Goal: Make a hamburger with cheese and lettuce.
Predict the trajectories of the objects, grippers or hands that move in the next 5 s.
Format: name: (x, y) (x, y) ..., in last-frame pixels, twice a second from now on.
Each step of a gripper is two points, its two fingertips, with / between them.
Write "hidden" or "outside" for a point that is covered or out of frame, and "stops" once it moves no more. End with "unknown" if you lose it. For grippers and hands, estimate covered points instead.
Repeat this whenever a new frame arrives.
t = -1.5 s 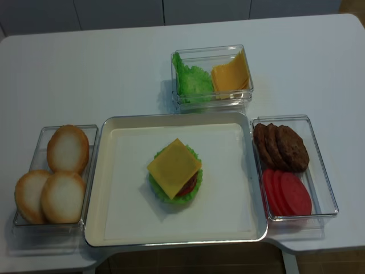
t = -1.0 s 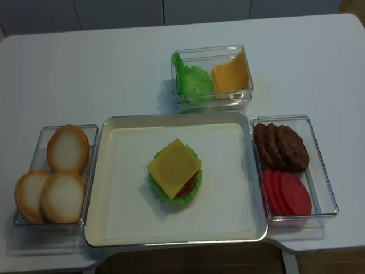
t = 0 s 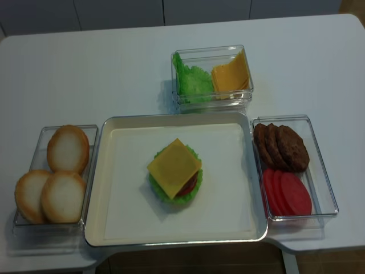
sesame top bun: (35, 196) (35, 196) (35, 196) (35, 196) (35, 196) (35, 196) (35, 196) (35, 196) (36, 196) (35, 191) (22, 188)
black robot gripper: outside outside outside (19, 186)/(0, 190) (26, 186)/(5, 189) (37, 192)/(10, 203) (39, 193)/(13, 204) (34, 196)/(17, 203) (31, 198)/(21, 202) (28, 193)/(20, 196) (14, 190)/(6, 193)

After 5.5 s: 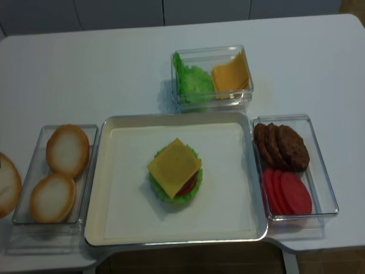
sesame top bun: (1, 186) (38, 182) (73, 158) (108, 134) (146, 129) hidden hidden hidden hidden hidden hidden
black robot gripper: outside (26, 185)/(17, 189) (73, 162)/(63, 165) (120, 140)/(109, 142) (158, 135)/(148, 132) (166, 143)/(159, 137) (171, 153)/(164, 145) (172, 153)/(165, 145) (173, 155)/(166, 147) stops

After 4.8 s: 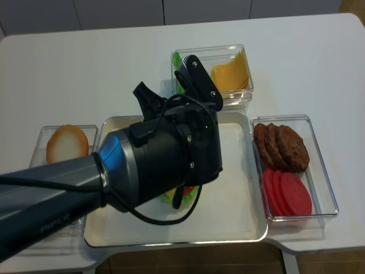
black robot gripper: (173, 155)/(166, 147) (173, 156)/(166, 148) (173, 157)/(166, 149) (173, 157)/(166, 149) (175, 160)/(168, 152) (177, 163)/(171, 155) stops

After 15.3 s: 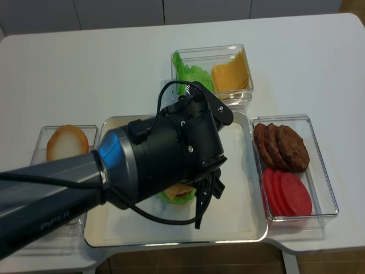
black robot gripper: (180, 171)/(177, 162) (177, 166)/(173, 153) (179, 168)/(171, 149) (178, 161)/(169, 142) (142, 139)/(128, 127) (77, 94)/(39, 91) (43, 131)/(20, 128) (11, 171)/(4, 169) outside outside outside

